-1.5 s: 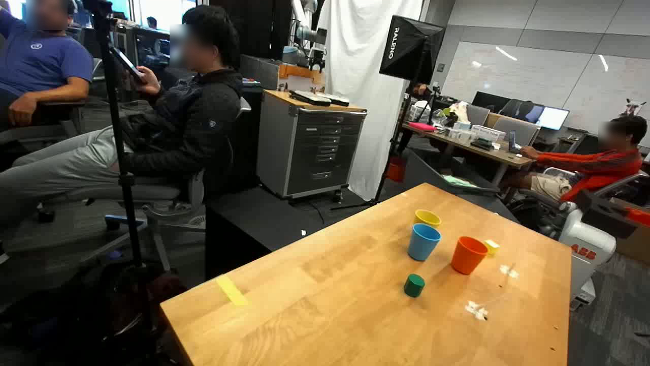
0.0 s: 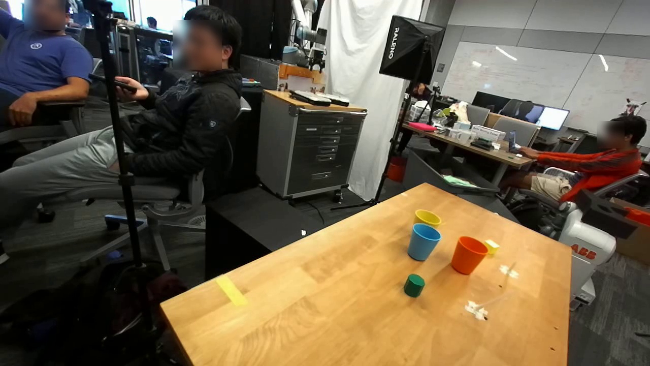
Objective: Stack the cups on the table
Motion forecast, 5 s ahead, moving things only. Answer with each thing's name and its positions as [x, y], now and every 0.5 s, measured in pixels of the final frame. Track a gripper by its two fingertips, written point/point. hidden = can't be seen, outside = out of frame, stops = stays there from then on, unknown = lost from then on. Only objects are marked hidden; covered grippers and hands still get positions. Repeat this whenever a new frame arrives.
gripper: outside outside outside/[641, 167] outside/[620, 167] outside/[619, 169] [646, 171]/[602, 158] [607, 169]/[569, 150] [566, 182]/[532, 166] [548, 209]/[515, 197] [535, 230]/[504, 221] [514, 241]/[485, 236]

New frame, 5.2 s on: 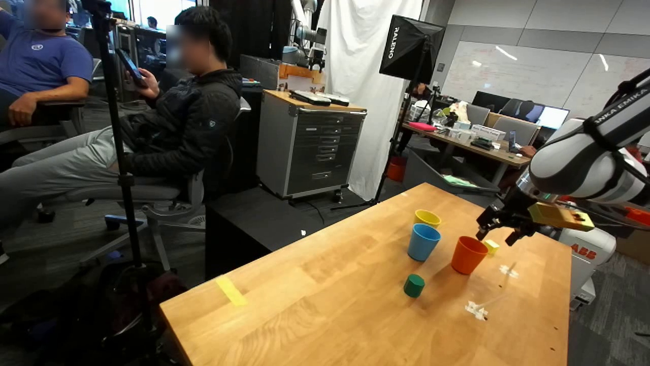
orange cup: [468, 255] [468, 255] [468, 254] [467, 251] [470, 234] [477, 206] [485, 177] [473, 172] [458, 190] [451, 209] [444, 220]
gripper: [506, 244]/[479, 239] [497, 249]/[471, 245] [484, 253]/[468, 251] [474, 254]/[473, 254] [474, 248]/[472, 248] [489, 215]/[488, 215] [498, 182]/[497, 181] [482, 176]/[480, 175] [467, 197]/[465, 197] [459, 217]/[457, 217] [453, 226]/[452, 225]

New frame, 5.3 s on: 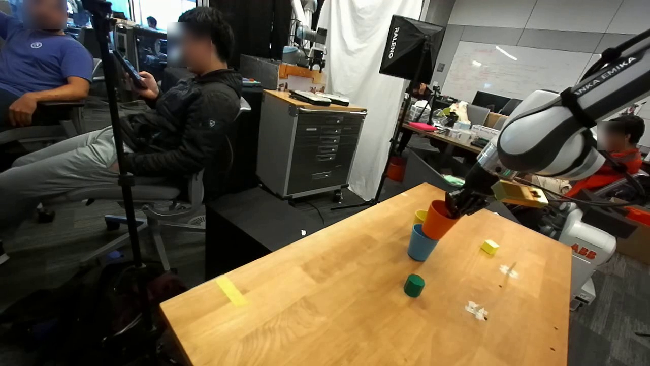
orange cup: [440, 220] [437, 214] [435, 220] [432, 227] [432, 229] [431, 229] [429, 232] [426, 235] stops
gripper: [448, 223]/[446, 223] [443, 217]/[442, 217] [442, 223]/[441, 222] [440, 231]/[439, 231] [440, 233]/[439, 233] [440, 233]/[439, 232] [443, 234]/[437, 233] [451, 235]/[431, 233] [451, 232]/[428, 230] [457, 210]/[434, 207] [510, 208]/[486, 207]

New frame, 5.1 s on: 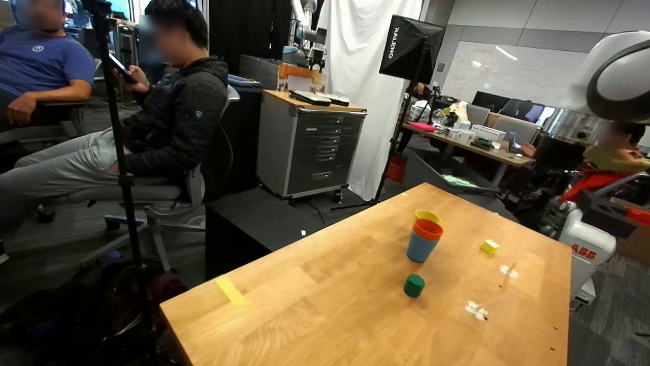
gripper: [534, 210]/[509, 211] [582, 211]/[555, 212] [579, 210]/[552, 211] [556, 164]/[527, 159] [528, 153]/[500, 147] [501, 162]/[475, 159] [481, 183]/[456, 180] [468, 201]/[444, 200] [462, 213]/[438, 214] [452, 221]/[430, 224] [436, 225]/[422, 227]

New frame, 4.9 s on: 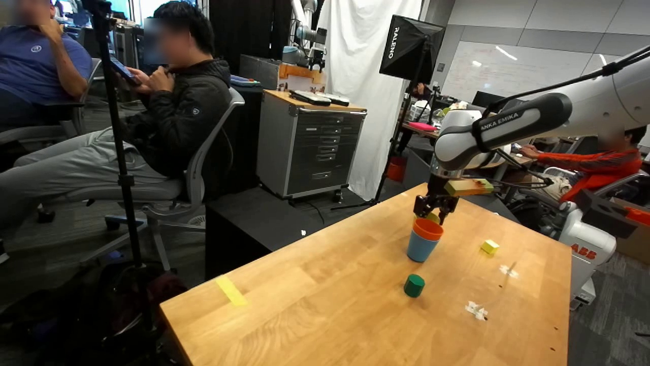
yellow cup: [425, 225] [421, 225] [426, 226] [431, 215] [434, 200] [427, 189] [434, 189] [443, 198] [446, 206] [446, 217] [443, 217]
gripper: [440, 224]/[422, 227] [431, 227]/[426, 228] [436, 230]/[435, 230] [440, 218]/[439, 218] [443, 200]/[442, 201] [435, 191]/[434, 191] [443, 191]/[441, 191] [453, 200]/[452, 200] [454, 209]/[453, 209] [455, 219]/[454, 219] [452, 218]/[451, 218]

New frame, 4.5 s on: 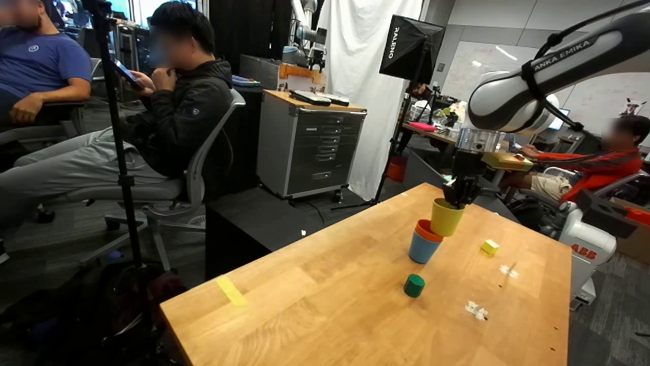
yellow cup: [446, 217] [443, 217] [440, 218] [437, 219] [434, 224] [431, 233] stops
gripper: [455, 219]/[454, 219] [452, 218]/[451, 219] [448, 216]/[447, 216] [445, 220]/[444, 220] [443, 224]/[441, 224] [443, 224]/[438, 225] [447, 221]/[434, 223] [442, 200]/[428, 204] [481, 200]/[476, 208] [505, 202]/[505, 212] [505, 202]/[504, 213]

